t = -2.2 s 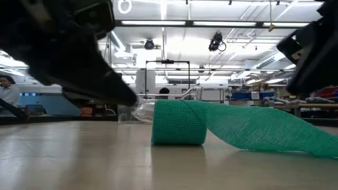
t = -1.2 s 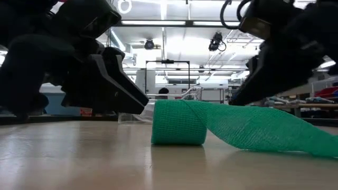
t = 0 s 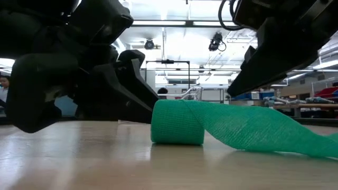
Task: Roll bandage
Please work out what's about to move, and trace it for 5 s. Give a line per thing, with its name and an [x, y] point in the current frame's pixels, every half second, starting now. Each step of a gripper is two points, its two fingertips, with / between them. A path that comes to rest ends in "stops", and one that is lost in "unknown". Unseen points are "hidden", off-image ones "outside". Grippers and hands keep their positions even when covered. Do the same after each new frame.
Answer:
green bandage roll: [226, 126] [226, 126] [228, 126] [230, 123] [228, 120] [239, 75] [238, 41] [229, 38] [223, 38] [246, 42] [240, 40]
robot's left gripper: [164, 109]/[156, 121] [172, 105]/[163, 118] [175, 103]/[167, 113] [175, 106]/[166, 117] [177, 99]/[176, 101] [182, 76]/[182, 76] [170, 20]/[170, 18] [160, 9]/[160, 8] [161, 5]/[161, 3] [158, 7]/[158, 5] outside
robot's right gripper: [233, 89]/[231, 93] [234, 89]/[231, 92] [230, 123]/[227, 124] [214, 115]/[212, 117] [212, 114]/[210, 116] [240, 78]/[237, 80] [246, 18]/[244, 22] outside outside outside outside

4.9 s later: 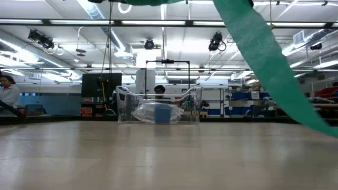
green bandage roll: [240, 37] [238, 50] [235, 54] [233, 56] [234, 61] [236, 65] [234, 69] [222, 65] [218, 63] [210, 66] [208, 66]
robot's right gripper: outside [216, 12]/[216, 12] [214, 42]/[214, 42] [217, 18]/[217, 18] outside outside [205, 36]/[205, 37] [221, 53]/[215, 65] [217, 18]/[211, 33] [199, 19]/[197, 31] [171, 28]/[177, 32]

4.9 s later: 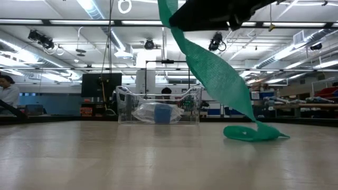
green bandage roll: [209, 66] [204, 69] [206, 68] [206, 68] [205, 68] [204, 68] [204, 69] [207, 73] [218, 71] hidden [148, 69]
robot's right gripper: [172, 24]/[178, 28] [168, 34]/[175, 38] [163, 10]/[169, 15] [178, 3]/[181, 7] [188, 15]/[191, 22] [179, 39]/[184, 42] [173, 47]/[174, 47] [185, 33]/[185, 33] [220, 23]/[220, 23] [229, 29]/[229, 29] [209, 18]/[209, 19]

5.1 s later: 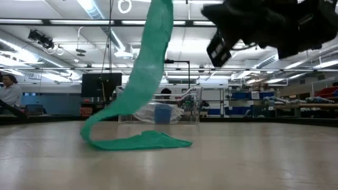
green bandage roll: [148, 69] [163, 70] [167, 71] [160, 72] [161, 73] [169, 72] [176, 71] [181, 65] [187, 57] [192, 52] [193, 49]
robot's left gripper: outside outside outside outside outside outside outside outside outside outside [186, 17]/[186, 17]
robot's right gripper: [206, 8]/[204, 10] outside/[177, 11] [179, 8]/[173, 26] [161, 17]/[159, 27] [163, 55]/[163, 55] [175, 78]/[175, 78] [181, 86]/[181, 86] [178, 78]/[178, 78] [185, 62]/[185, 62] [190, 42]/[190, 42] [193, 28]/[193, 28]

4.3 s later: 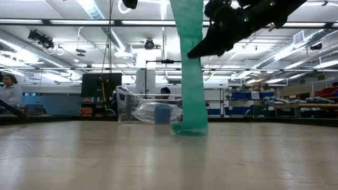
green bandage roll: [191, 53] [192, 50] [193, 47] [194, 42] [199, 40] [200, 45] [199, 46] [198, 46] [198, 34] [198, 23] [198, 11]
robot's left gripper: outside outside [181, 36]/[181, 35] [180, 38]/[180, 37] [181, 46]/[182, 46] [181, 50]/[182, 49] [180, 59]/[181, 58] [176, 60]/[177, 60] [175, 39]/[175, 39] [183, 10]/[184, 10] [182, 10]/[183, 10]
robot's right gripper: [188, 55]/[188, 55] [194, 34]/[194, 34] [192, 18]/[192, 18] outside outside outside outside outside outside outside outside

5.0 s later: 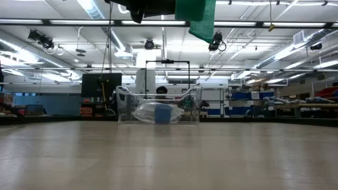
green bandage roll: [198, 11] [197, 8] [197, 5] [196, 3] [191, 5] [185, 7] [186, 15] [189, 21] [193, 13] [196, 27] [199, 46]
robot's left gripper: [182, 10]/[183, 10] [182, 1]/[182, 1] outside outside outside [179, 2]/[179, 2] [178, 30]/[179, 30] [179, 31]/[180, 31] [183, 22]/[184, 22] [188, 11]/[188, 11] outside
robot's right gripper: outside outside [226, 29]/[230, 26] [212, 13]/[215, 13] [205, 16]/[205, 16] outside outside outside outside outside outside/[271, 4]

